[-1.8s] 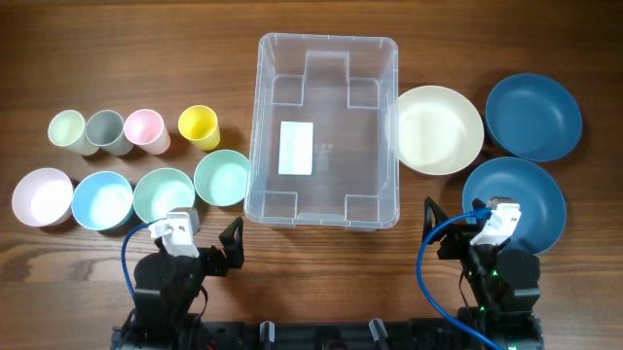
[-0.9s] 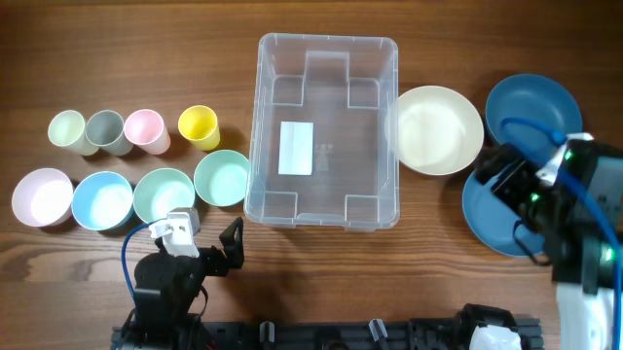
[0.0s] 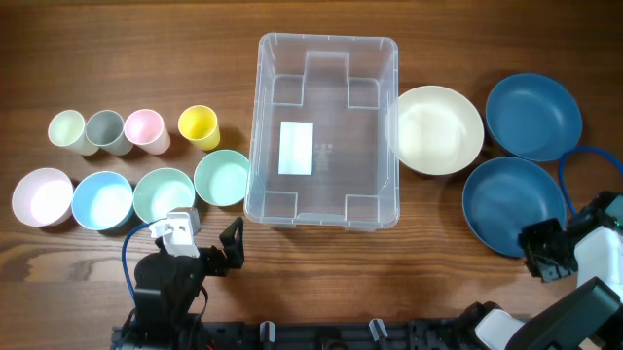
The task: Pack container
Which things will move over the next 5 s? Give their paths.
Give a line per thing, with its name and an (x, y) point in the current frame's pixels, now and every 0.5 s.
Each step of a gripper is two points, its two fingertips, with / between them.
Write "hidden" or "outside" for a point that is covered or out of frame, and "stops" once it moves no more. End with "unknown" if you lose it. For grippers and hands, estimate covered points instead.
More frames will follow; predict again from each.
large dark blue bowl: (514, 206) (523, 199) (418, 98) (336, 79) (317, 114) (320, 122) stops
large dark blue bowl: (533, 118) (533, 118) hidden (533, 118) (533, 118) (533, 118) (530, 119) (515, 126) (434, 123) (353, 119) (320, 118)
large cream bowl: (435, 130) (435, 130) (435, 130) (435, 130) (435, 130) (435, 130) (434, 135) (427, 159) stops
robot's right gripper: (520, 245)/(527, 261) (542, 248)/(542, 248) (489, 117)/(489, 118) (369, 88)/(369, 88) (352, 75)/(375, 80) (524, 90)/(555, 119) (533, 141)/(554, 167) (536, 168)/(536, 169) (516, 83)/(517, 83) (355, 93)/(364, 97) (466, 87)/(502, 114)

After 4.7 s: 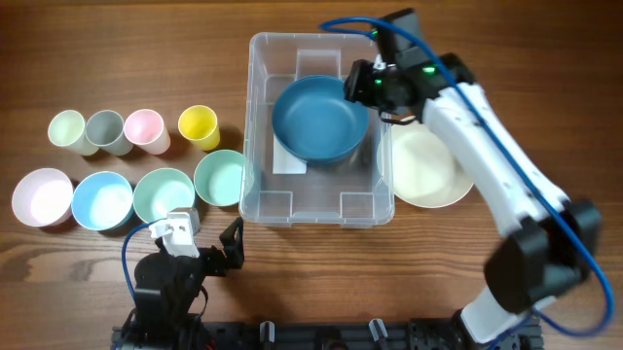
large dark blue bowl: (320, 118) (320, 118) (320, 118) (320, 118) (320, 118) (320, 118) (320, 118) (320, 118) (322, 116) (322, 111) (329, 101)
large cream bowl: (427, 161) (427, 161) (427, 161) (468, 114) (348, 91) (322, 109) (321, 115) (321, 115) (322, 113) (322, 109) (329, 98)
robot's right gripper: (348, 86)/(373, 94) (501, 126)/(536, 155) (463, 180)/(481, 193) (505, 149)/(505, 149) (380, 111)/(380, 111) (358, 64)/(367, 66) (307, 158)/(307, 158) (297, 164)/(297, 164) (319, 128)/(320, 127) (292, 166)/(292, 166) (306, 152)/(307, 151)

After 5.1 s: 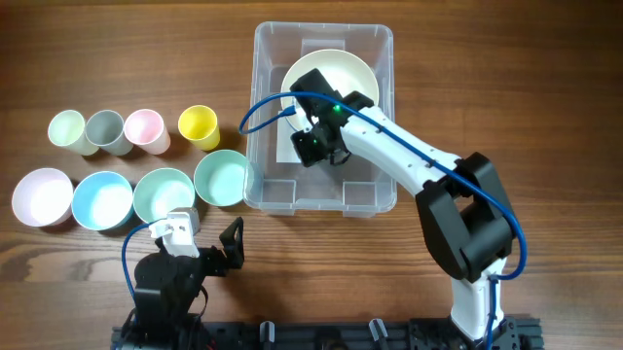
clear plastic bin: (322, 121) (322, 121) (324, 122) (329, 123) (339, 123) (343, 126) stops
large dark blue bowl: hidden (330, 102) (331, 103) (334, 104) (342, 105) (346, 107) stops
large dark blue bowl: (330, 99) (330, 99) (331, 100) (334, 101) (342, 102) (346, 104) stops
large cream bowl: (330, 96) (330, 96) (331, 97) (335, 98) (343, 99) stops
robot's left gripper: (196, 219)/(240, 219) (196, 219)/(240, 219) (196, 219)/(240, 219) (196, 219)/(240, 219) (196, 219)/(240, 219) (196, 219)/(240, 219) (196, 219)/(240, 219) (196, 219)/(240, 219) (203, 207)/(244, 211) (96, 159)/(149, 129) (30, 227)/(46, 174)
robot's right gripper: (307, 153)/(310, 152) (361, 134)/(380, 133) (383, 155)/(407, 158) (394, 177)/(396, 178) (410, 177)/(412, 177) (405, 175)/(425, 175) (456, 112)/(508, 132) (571, 127)/(590, 180) stops

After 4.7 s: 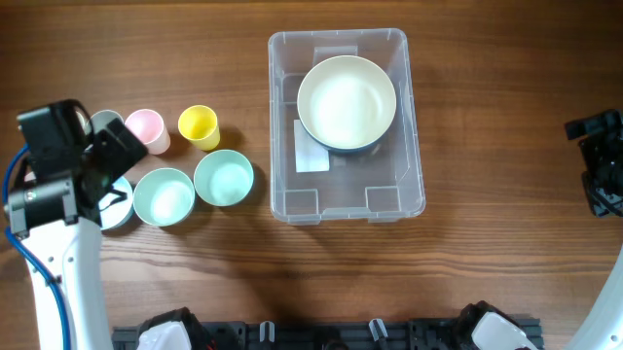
small pink bowl: (44, 197) (44, 197) (48, 196) (53, 161) (190, 79) (358, 140) (374, 174) (377, 181) stops
small light blue bowl: (103, 200) (103, 200) (107, 204) (113, 209) (113, 209) (113, 209) (113, 209) (113, 209) (113, 209) (115, 214) (124, 189)
small mint green bowl: (165, 196) (165, 196) (169, 197) (175, 198) stops
small mint green bowl: (224, 178) (224, 178) (227, 177) (233, 176) stops
robot's left gripper: (84, 176)/(128, 140) (31, 242)/(38, 191) (52, 233)/(56, 213) (30, 217)/(30, 217) (179, 96)/(179, 96) (333, 141)/(333, 141) (350, 173)/(368, 176) (174, 154)/(207, 138) (88, 258)/(101, 224) (114, 246)/(116, 240) (76, 207)/(76, 207)

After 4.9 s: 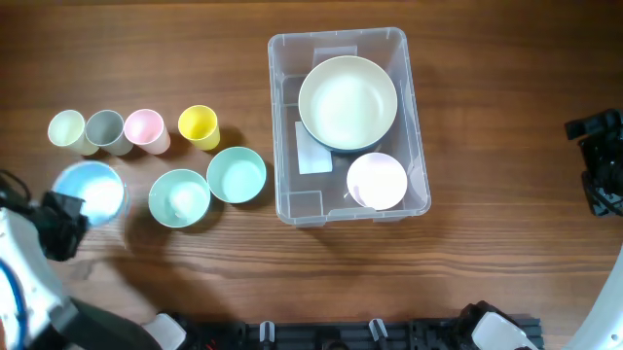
small light blue bowl: (89, 193) (266, 173) (373, 165) (376, 176) (377, 180) (377, 180) (377, 180) (377, 180) hidden hidden hidden
small mint green bowl: (180, 198) (180, 198) (180, 198) (180, 198) (182, 199) (186, 201) (291, 183) (376, 171) (377, 180) stops
small mint green bowl: (237, 175) (237, 175) (237, 175) (237, 175) (238, 174) (239, 173) (240, 173) (240, 173) (240, 173) (241, 167) (246, 139)
robot's left gripper: (90, 226)/(90, 226) (255, 129)/(255, 129) (351, 167)/(352, 167) (229, 150)/(262, 141) (147, 228)/(174, 203) (168, 225)/(170, 223) (176, 158)/(176, 158) (356, 172)/(356, 172) (256, 153)/(291, 148) (211, 194)/(236, 181) (222, 202)/(232, 196)

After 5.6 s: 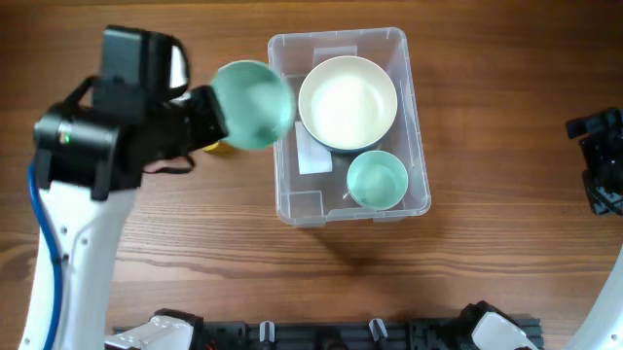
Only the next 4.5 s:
small mint green bowl: (251, 104) (330, 151) (377, 179) (377, 179) (377, 179) (377, 179) (377, 179) (377, 179) (372, 180) (369, 182)
pale green cup: hidden hidden (73, 133) (74, 133) (62, 128) (61, 123) (192, 151) (322, 179) (317, 178) (313, 178)
pink cup: hidden hidden (147, 131) (147, 131) (153, 145) (164, 172) (151, 174) (138, 176) (154, 176) (162, 176)
robot's left gripper: (217, 120)/(217, 120) (344, 169)/(351, 170) (195, 127)/(249, 109) (43, 170)/(68, 133) (74, 153)/(74, 152) (61, 121)/(62, 121) (294, 124)/(294, 124) (304, 179)/(306, 179) (264, 148)/(303, 144) (69, 159)/(102, 124)

